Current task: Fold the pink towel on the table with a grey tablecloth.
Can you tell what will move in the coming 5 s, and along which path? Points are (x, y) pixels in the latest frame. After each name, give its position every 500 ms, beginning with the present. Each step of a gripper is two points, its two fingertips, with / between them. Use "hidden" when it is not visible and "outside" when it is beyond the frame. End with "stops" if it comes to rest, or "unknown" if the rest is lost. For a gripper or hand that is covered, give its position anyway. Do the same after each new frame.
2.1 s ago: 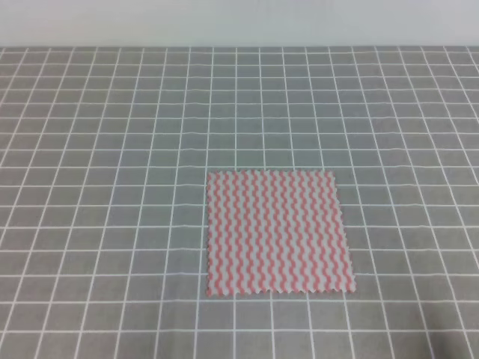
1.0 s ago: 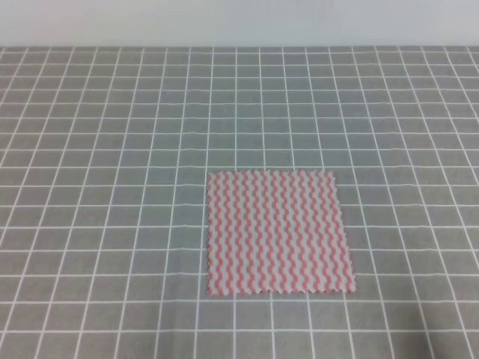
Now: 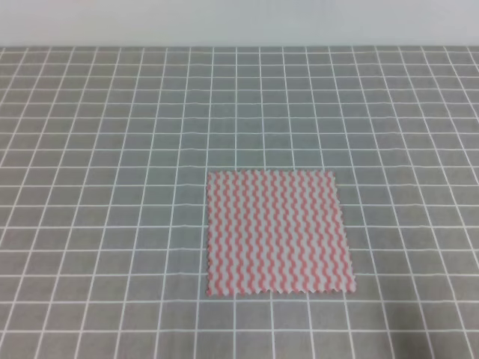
left gripper: outside (29, 256)/(31, 268) (91, 252)/(93, 264) (150, 247)/(151, 259) (175, 244)/(175, 257) (175, 245)/(175, 258) (177, 245)/(177, 259) (177, 245)/(177, 259) (177, 246)/(177, 259) (179, 248)/(179, 261) (180, 249)/(180, 263)
right gripper: outside outside outside (367, 266)/(367, 282) (339, 268)/(341, 289) (331, 260)/(332, 283) (325, 256)/(329, 279) (327, 259)/(336, 281) (329, 260)/(340, 282) (335, 259)/(343, 282) (341, 258)/(346, 283)

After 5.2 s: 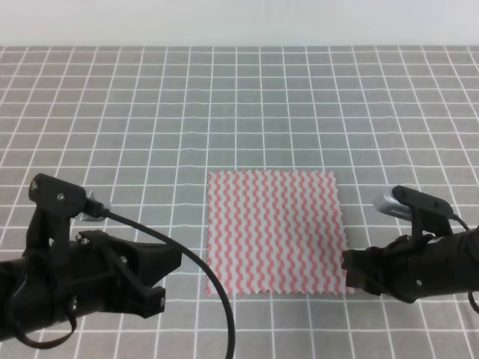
pink zigzag towel: (276, 233) (276, 233) (276, 233) (276, 233) (276, 232) (272, 227) (268, 222) (268, 218) (269, 212) stops
left gripper: (180, 250)/(180, 263) (180, 250)/(180, 263) (180, 249)/(180, 263) (180, 249)/(180, 263) (181, 249)/(181, 263) (179, 247)/(178, 261) (177, 244)/(177, 255) (186, 245)/(191, 257) (212, 248)/(223, 269) (219, 253)/(228, 289) (212, 251)/(222, 285)
right gripper: (343, 257)/(347, 283) (339, 256)/(342, 283) (334, 254)/(336, 283) (332, 253)/(335, 284) (330, 248)/(334, 279) (322, 227)/(326, 256) (318, 207)/(321, 233) (318, 201)/(322, 225) (317, 190)/(320, 212) (315, 197)/(320, 220) (314, 192)/(320, 215)

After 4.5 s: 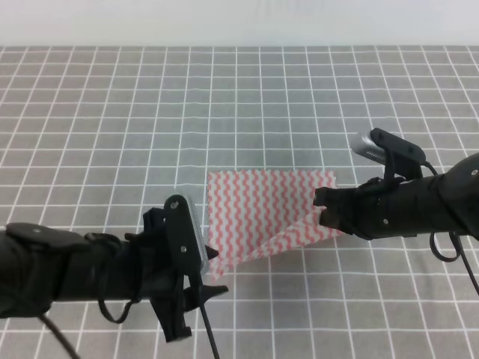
pink zigzag towel: (269, 216) (269, 214) (270, 214) (270, 213) (271, 212) (272, 211) (274, 208) (274, 206) stops
left gripper: (219, 253)/(228, 289) (212, 251)/(222, 285) (214, 258)/(221, 280) (216, 266)/(220, 275) (218, 262)/(221, 270) (216, 248)/(219, 254) (214, 221)/(216, 227) (219, 212)/(221, 218) (222, 212)/(223, 217) (222, 209)/(223, 214) (221, 194)/(222, 200)
right gripper: (315, 197)/(320, 220) (314, 192)/(320, 215) (314, 192)/(320, 215) (314, 192)/(320, 215) (314, 193)/(320, 216) (315, 192)/(322, 215) (317, 187)/(324, 209) (317, 182)/(325, 202) (318, 183)/(328, 203) (316, 180)/(324, 202) (313, 175)/(322, 196)

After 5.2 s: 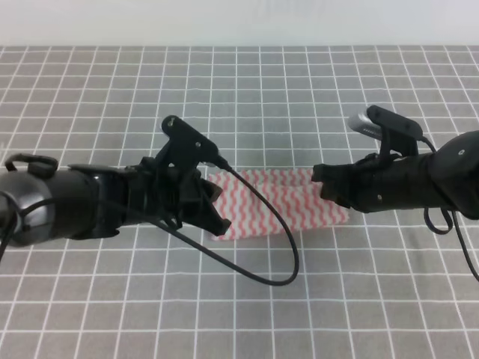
left gripper: (221, 188)/(221, 193) (216, 188)/(216, 193) (213, 186)/(213, 191) (213, 186)/(213, 191) (214, 179)/(213, 184) (216, 181)/(215, 187) (229, 165)/(227, 172) (242, 148)/(239, 156) (251, 191)/(249, 199) (248, 191)/(245, 198) (248, 191)/(245, 198)
right gripper: (313, 174)/(321, 194) (319, 170)/(329, 191) (311, 169)/(320, 191) (307, 163)/(315, 186) (308, 161)/(317, 184) (312, 160)/(320, 183) (312, 160)/(320, 184) (311, 161)/(320, 185) (311, 161)/(319, 185) (311, 160)/(319, 184) (317, 150)/(326, 172)

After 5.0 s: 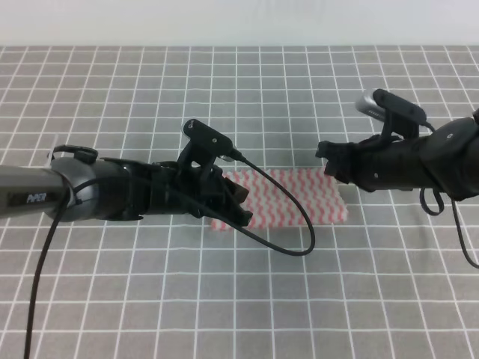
left gripper: (248, 191)/(245, 198) (247, 177)/(244, 185) (254, 188)/(252, 196) (250, 201)/(247, 209) (257, 203)/(254, 212) (242, 212)/(239, 220) (241, 208)/(238, 215) (261, 203)/(258, 211) (255, 204)/(252, 212) (234, 181)/(233, 190) (231, 194)/(230, 203)
right gripper: (317, 150)/(326, 172) (307, 151)/(315, 173) (300, 171)/(308, 196) (299, 185)/(306, 213) (299, 174)/(306, 201) (299, 173)/(306, 200) (298, 174)/(304, 202) (297, 174)/(302, 203) (302, 170)/(307, 200) (323, 156)/(324, 186) (320, 153)/(318, 184)

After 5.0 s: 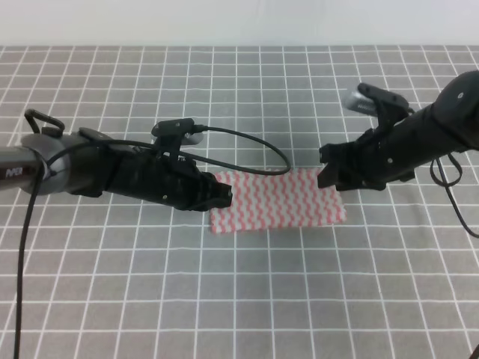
pink zigzag towel: (275, 200) (275, 200) (275, 200) (275, 200) (275, 200) (272, 196) (266, 195) (260, 197) (254, 197) (253, 197) (248, 197)
left gripper: (231, 194)/(230, 203) (232, 194)/(230, 203) (233, 195)/(231, 204) (233, 195)/(231, 204) (233, 195)/(231, 204) (233, 195)/(231, 204) (229, 190)/(228, 199) (224, 183)/(223, 193) (222, 179)/(221, 188) (220, 187)/(218, 196) (222, 185)/(220, 195)
right gripper: (320, 153)/(318, 184) (320, 162)/(319, 190) (320, 164)/(321, 192) (318, 164)/(318, 194) (318, 167)/(323, 199) (309, 144)/(310, 179) (295, 139)/(296, 175) (282, 141)/(283, 175) (272, 142)/(274, 175) (268, 141)/(269, 175) (252, 141)/(253, 174)

